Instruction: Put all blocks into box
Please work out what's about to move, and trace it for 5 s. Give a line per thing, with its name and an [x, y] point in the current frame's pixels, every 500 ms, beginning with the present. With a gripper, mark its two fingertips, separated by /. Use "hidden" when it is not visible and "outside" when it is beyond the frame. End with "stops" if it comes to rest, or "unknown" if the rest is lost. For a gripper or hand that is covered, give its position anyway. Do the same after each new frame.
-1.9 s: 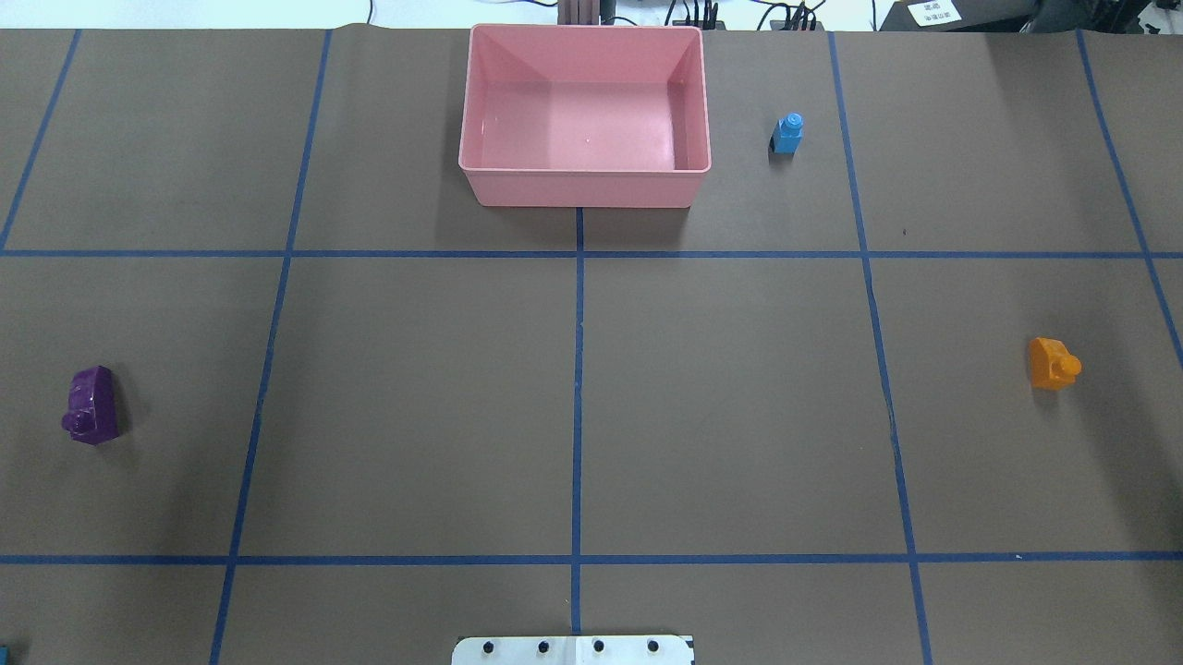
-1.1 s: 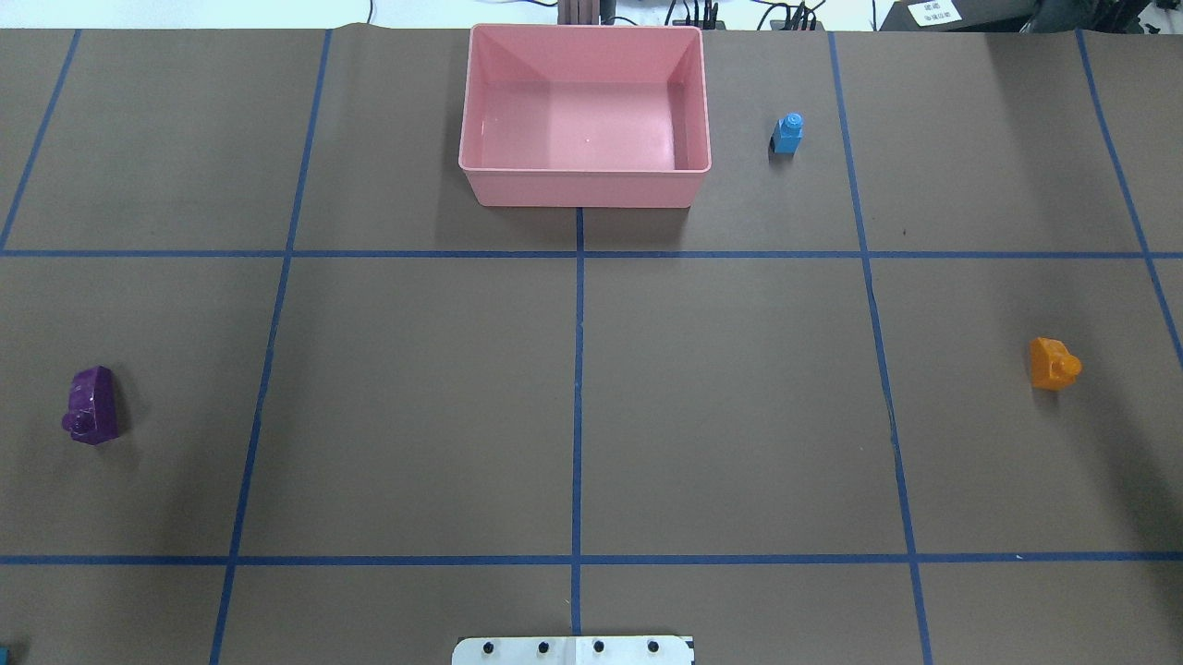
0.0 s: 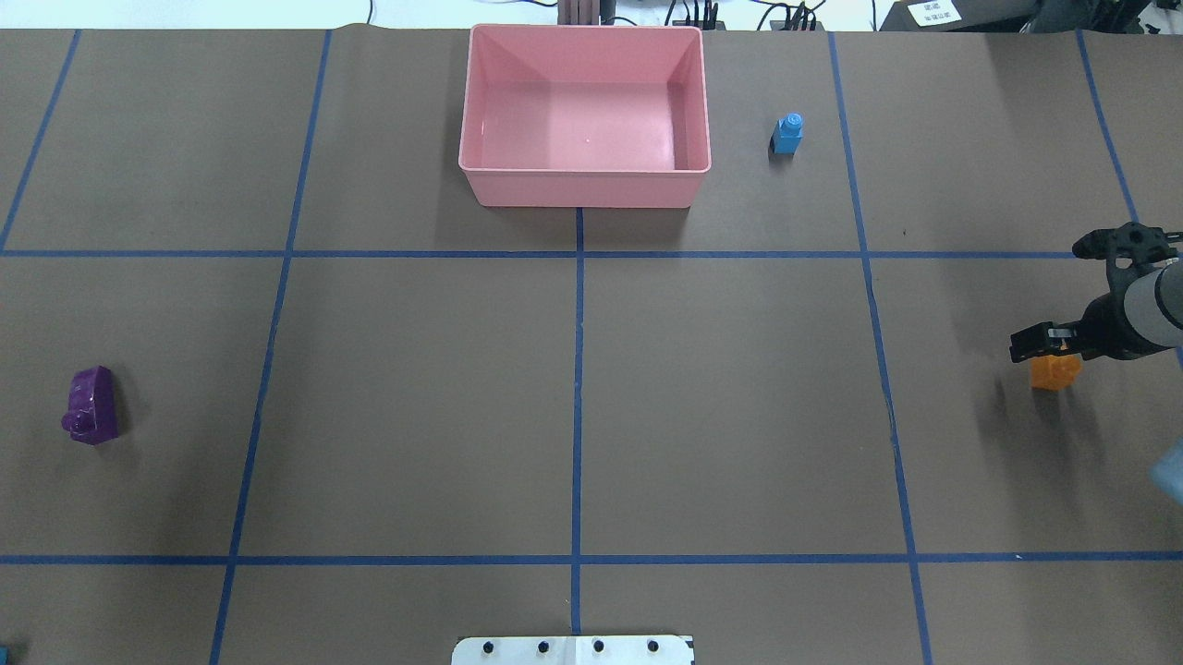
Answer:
orange block: [1054, 364] [1052, 362] [1012, 321] [893, 198] [739, 80] [641, 26] hidden hidden hidden [632, 133] [632, 133]
robot's left gripper: outside outside outside outside outside outside outside outside outside/[62, 315] [48, 385]/[115, 376] [67, 407]/[125, 401]
robot's right gripper: [1014, 354]/[1081, 352] [1033, 367]/[1066, 366] [1001, 335]/[1025, 334] [875, 202]/[897, 203] [723, 72]/[747, 78] [626, 46]/[651, 50] [605, 75]/[655, 80] [610, 41]/[678, 51] [673, 7]/[745, 21] outside outside/[850, 2]

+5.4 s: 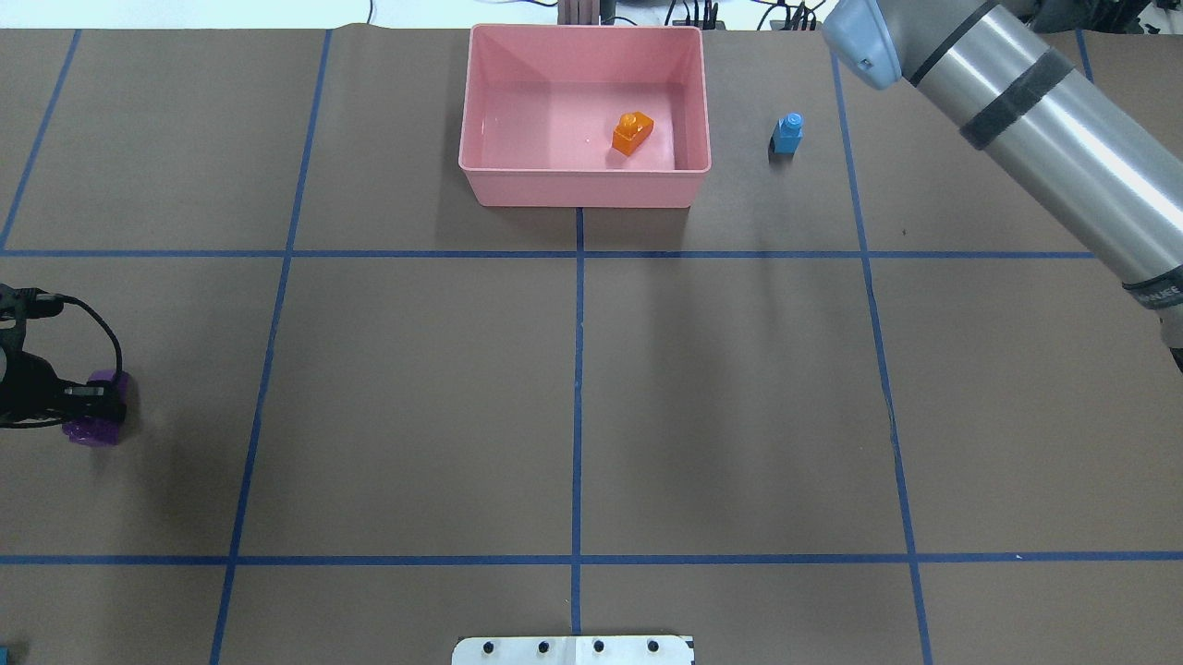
purple block: [96, 408] [184, 302] [273, 201] [367, 177] [461, 153] [525, 137] stops
small blue block: [787, 133] [787, 133] [787, 133] [787, 133] [787, 133] [787, 133] [787, 133] [789, 133] [796, 99] [769, 29] [709, 14]
robot's left gripper: [100, 412]/[124, 410] [147, 362]/[171, 361] [284, 193]/[308, 191] [440, 50]/[466, 43] [497, 57]/[522, 53] [495, 76]/[560, 67] [499, 82]/[566, 73] [500, 84]/[568, 75] [500, 84]/[567, 75] [501, 83]/[568, 74] [454, 74]/[522, 73]
robot's right gripper: [784, 2]/[860, 11] [810, 23]/[884, 27] [848, 65]/[919, 65] [856, 94]/[922, 93] [822, 114]/[885, 112] [798, 125]/[858, 124] [774, 124]/[832, 124] [772, 133]/[818, 133] [782, 120]/[804, 122] [770, 8]/[794, 15] [685, 6]/[709, 14]

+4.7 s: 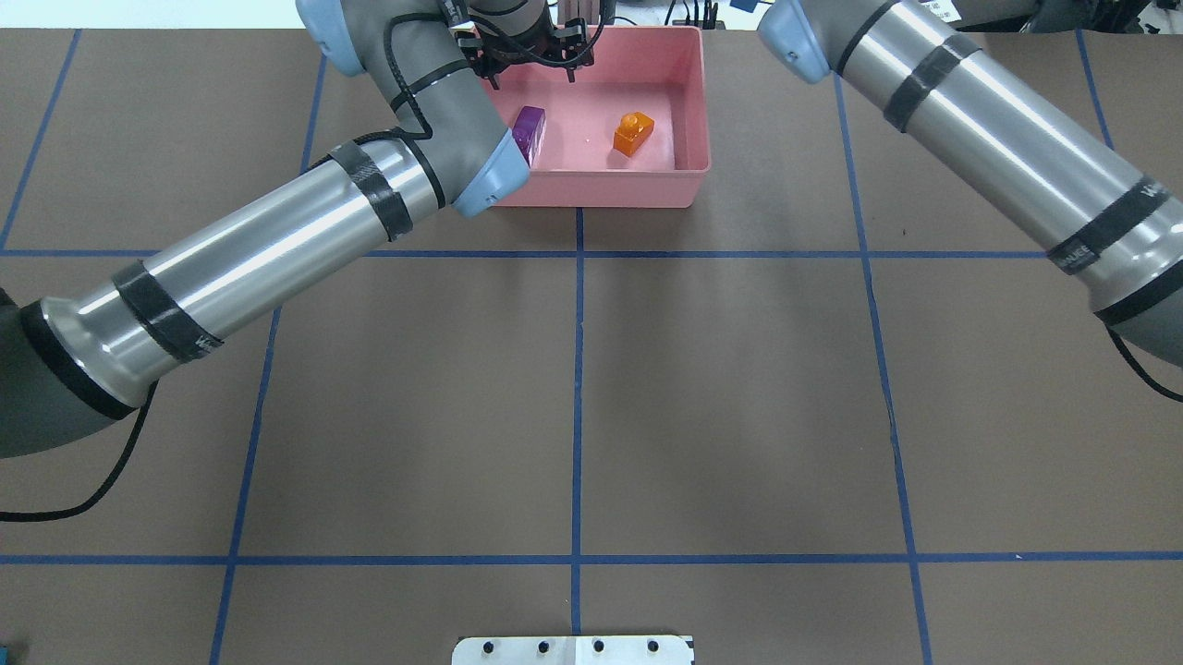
small blue block: [745, 0] [689, 22] [670, 95] [667, 111] stops
long blue block: [0, 658] [0, 658] [0, 658] [0, 658] [0, 658] [0, 658] [0, 658] [0, 658] hidden hidden [22, 623]
robot's left gripper: [497, 80]/[564, 74] [431, 73]/[498, 73] [388, 98]/[455, 98] [270, 170]/[342, 171] [40, 338]/[131, 337] outside outside outside outside outside outside/[28, 654]
robot's right gripper: outside [673, 24]/[698, 31] [676, 17]/[737, 34] [717, 8]/[786, 20] [763, 17]/[833, 31] [809, 31]/[881, 46] [871, 57]/[950, 64] [896, 72]/[978, 78] stops

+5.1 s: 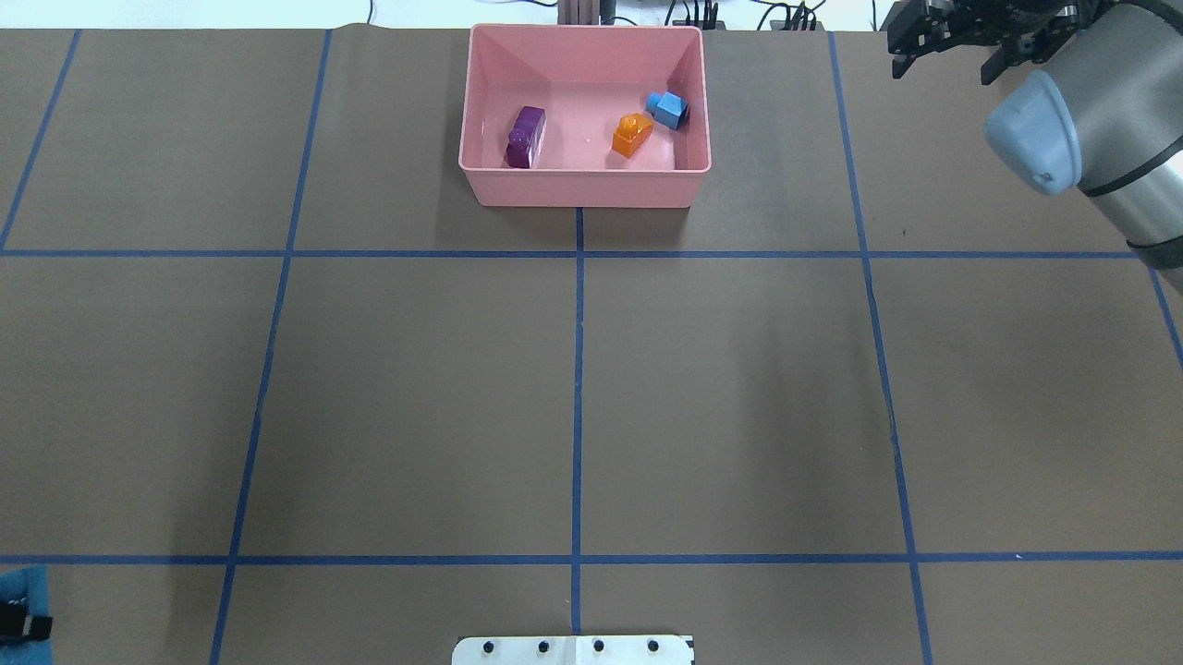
long blue block: [22, 623] [197, 461] [379, 287] [516, 126] [572, 68] [588, 116] [598, 128] stops
robot's left gripper: [26, 633]/[53, 628] [200, 463]/[221, 454] [368, 275]/[390, 261] [504, 101]/[528, 84] [548, 59]/[571, 43] [541, 66]/[592, 32] [516, 91]/[585, 64] [396, 123]/[473, 129] [221, 104]/[291, 131] [159, 94]/[226, 125] [153, 99]/[220, 131]
robot's right gripper: [897, 74]/[979, 79] [906, 90]/[986, 91] [915, 103]/[994, 102] [921, 112]/[999, 111] [922, 114]/[1000, 113] [928, 120]/[1006, 118] [989, 177]/[1070, 175] [1119, 288]/outside outside outside outside

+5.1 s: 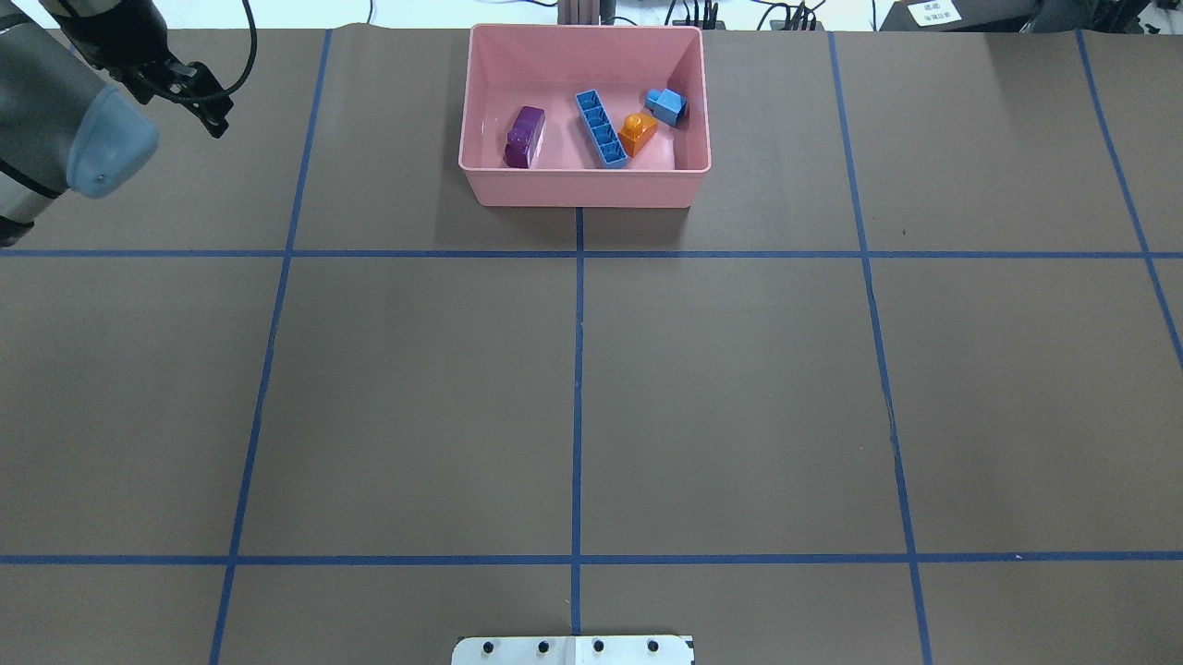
green block: hidden hidden hidden hidden hidden hidden hidden [1138, 142] [940, 77] [770, 55] [686, 95]
robot's left gripper: [153, 100]/[220, 131] [152, 100]/[220, 132] [153, 98]/[221, 130] [155, 97]/[223, 128] [154, 98]/[222, 130] [130, 111]/[199, 141] [63, 135]/[135, 161] outside/[50, 143] outside outside outside
robot's right gripper: outside outside outside outside outside outside outside [1128, 126]/[1156, 129] [925, 62]/[953, 67] [741, 40]/[768, 46] [667, 50]/[692, 56]

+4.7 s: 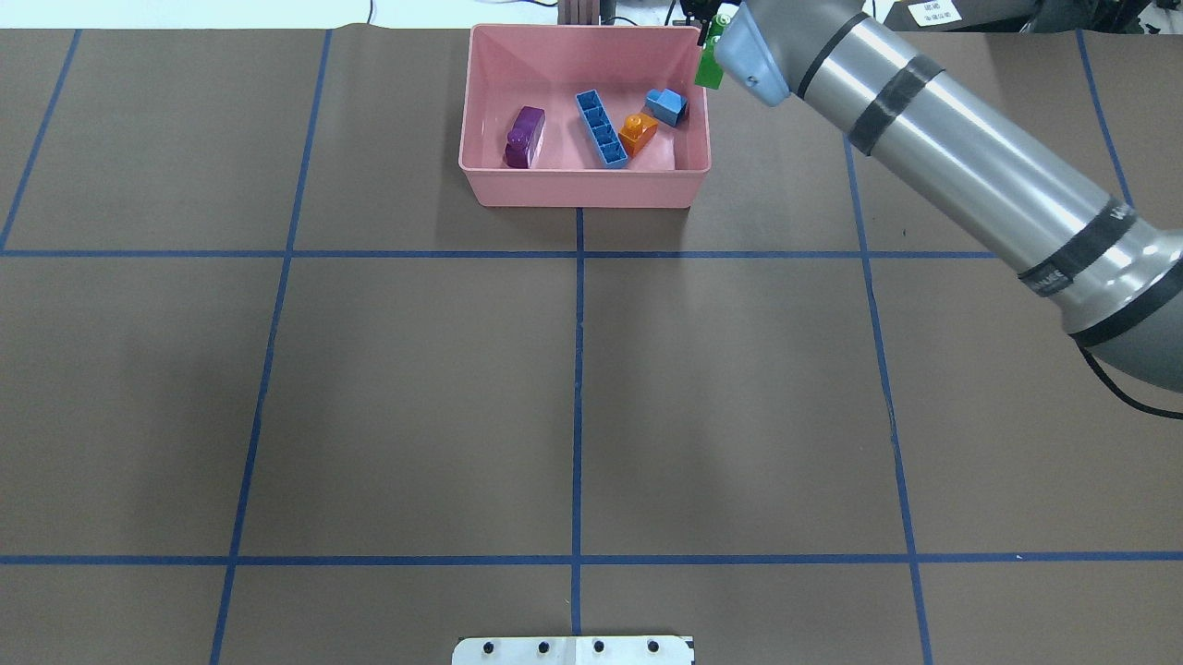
green block: [713, 54] [670, 118] [641, 161] stops
robot's right gripper: [703, 43]/[728, 49] [656, 59]/[683, 65] [647, 40]/[710, 54] [752, 12]/[823, 22] [910, 27]/[980, 27] [1156, 102]/outside outside outside stops

